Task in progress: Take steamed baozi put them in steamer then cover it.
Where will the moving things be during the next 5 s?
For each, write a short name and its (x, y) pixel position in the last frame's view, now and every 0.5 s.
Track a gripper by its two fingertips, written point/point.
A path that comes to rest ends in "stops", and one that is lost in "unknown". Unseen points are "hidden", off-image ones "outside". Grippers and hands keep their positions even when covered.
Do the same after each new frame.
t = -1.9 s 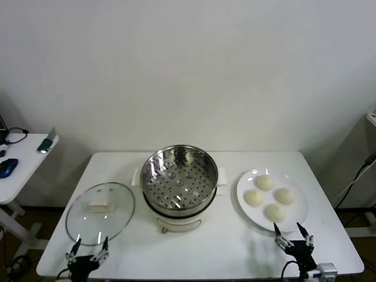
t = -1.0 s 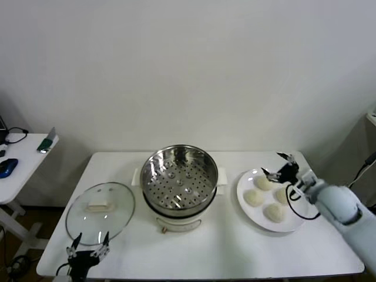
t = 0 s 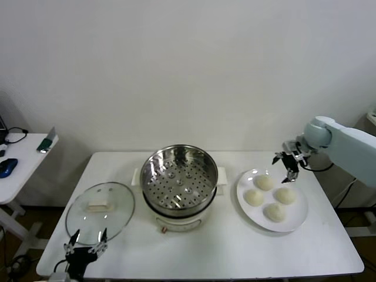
white baozi: (265, 183) (265, 183) (265, 183) (265, 182) (264, 180) (258, 160) (237, 152) (207, 160) (187, 165) (182, 167) (180, 166)
robot's left gripper: (78, 230)/(104, 228) (79, 231)/(105, 229) (81, 232)/(107, 230) (81, 232)/(107, 230) (82, 233)/(108, 231) (81, 232)/(107, 229) (81, 228)/(107, 226) (81, 226)/(107, 224) (80, 225)/(106, 223) stops
robot's right gripper: (272, 166)/(280, 184) (267, 171)/(273, 188) (263, 172)/(267, 189) (262, 172)/(266, 189) (262, 172)/(266, 186) (254, 151)/(261, 165) (212, 129)/(228, 141) (184, 159)/(203, 164) (177, 163)/(194, 166) (172, 164)/(189, 167) (170, 164)/(189, 167)

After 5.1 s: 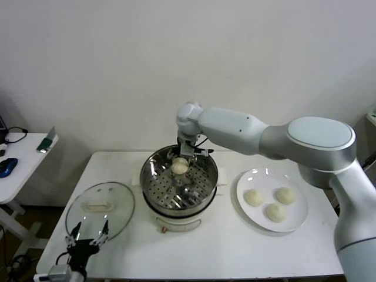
white baozi: (254, 197) (254, 197) (254, 197) (254, 197) (254, 197) (254, 197) (253, 196) (254, 191) (249, 169) (214, 147) (173, 160)
robot's left gripper: (79, 223)/(106, 221) (80, 223)/(106, 221) (81, 219)/(107, 217) (82, 218)/(107, 216) (81, 220)/(107, 218) (80, 222)/(106, 220) (81, 222)/(107, 220) (79, 221)/(105, 219) (81, 218)/(106, 217) (79, 214)/(105, 213) (77, 213)/(103, 212)
robot's right gripper: (171, 164)/(190, 167) (181, 148)/(201, 157) (239, 144)/(252, 163) (264, 172)/(271, 192) (261, 183)/(265, 203) (255, 186)/(258, 205) (253, 187)/(255, 204) (253, 187)/(255, 201) (250, 154)/(253, 169) (206, 138)/(209, 155) (170, 157)/(171, 174)

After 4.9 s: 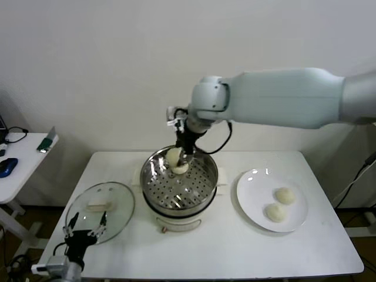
white baozi: (175, 157) (165, 173) (160, 179) stops
white baozi: (276, 213) (276, 213) (276, 213) (276, 213) (276, 213) (276, 213) (276, 213) (276, 213) (275, 212) (272, 205) (261, 189)
robot's right gripper: (174, 152)/(176, 170) (163, 168)/(164, 184) (158, 173)/(159, 189) (167, 162)/(170, 183) (224, 149)/(230, 170) (266, 171)/(272, 193) (275, 189)/(281, 210) (274, 197)/(280, 218) (273, 202)/(278, 222) (271, 202)/(275, 218) (262, 176)/(269, 191)

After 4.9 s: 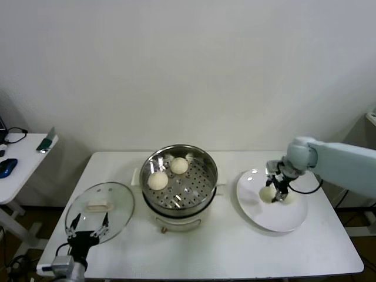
white baozi: (269, 194) (228, 169) (199, 161) (189, 178) (179, 195) (177, 199) stops
white baozi: (285, 196) (285, 196) (285, 196) (285, 196) (285, 196) (285, 196) (285, 196) (285, 196) (285, 196) (285, 195) (267, 183)
robot's right gripper: (265, 185)/(271, 201) (230, 138)/(242, 151) (181, 168)/(199, 175) (170, 194)/(188, 198) (165, 197)/(187, 200) (187, 158)/(209, 168) (257, 144)/(269, 164) (286, 170)/(293, 190) (287, 182)/(293, 201) (283, 185)/(288, 203) (283, 183)/(287, 197)

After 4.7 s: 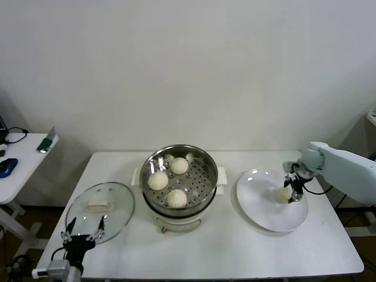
white baozi: (285, 195) (255, 175) (225, 154) (203, 163) (198, 176) (196, 181) stops
robot's left gripper: (74, 218)/(101, 217) (76, 216)/(103, 215) (76, 212)/(103, 211) (75, 212)/(101, 210) (75, 212)/(101, 211) (74, 212)/(100, 210) (73, 211)/(100, 209) (72, 206)/(99, 204) (71, 199)/(99, 198) (65, 194)/(95, 196) (56, 192)/(86, 197)
robot's right gripper: (284, 187)/(288, 202) (277, 170)/(281, 185) (233, 135)/(237, 151) (201, 155)/(205, 173) (196, 169)/(201, 186) (195, 171)/(200, 188) (193, 163)/(200, 184) (180, 124)/(176, 146) (230, 96)/(213, 111) (284, 124)/(262, 131) (298, 175)/(275, 178)

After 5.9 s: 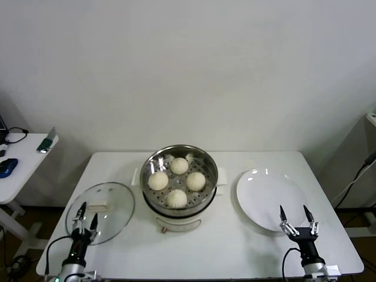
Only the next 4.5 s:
glass lid with white handle: (100, 213) (100, 213) (100, 213) (99, 213) (96, 205) (89, 184) (108, 171) (148, 168) (179, 169) (184, 174)
robot's left gripper: (85, 204)/(96, 214) (90, 198)/(98, 209) (90, 190)/(97, 202) (92, 193)/(95, 200) (93, 196)/(94, 198) (76, 176)/(77, 177) (87, 150)/(88, 152) (134, 150)/(135, 152) (167, 150)/(168, 151) (175, 153)/(176, 154)
robot's right gripper: (306, 205)/(283, 205) (307, 209)/(283, 208) (306, 211)/(282, 209) (306, 210)/(282, 208) (305, 208)/(281, 206) (307, 208)/(283, 207) (301, 209)/(277, 209) (297, 207)/(273, 208) (303, 208)/(278, 209) (305, 207)/(281, 208)

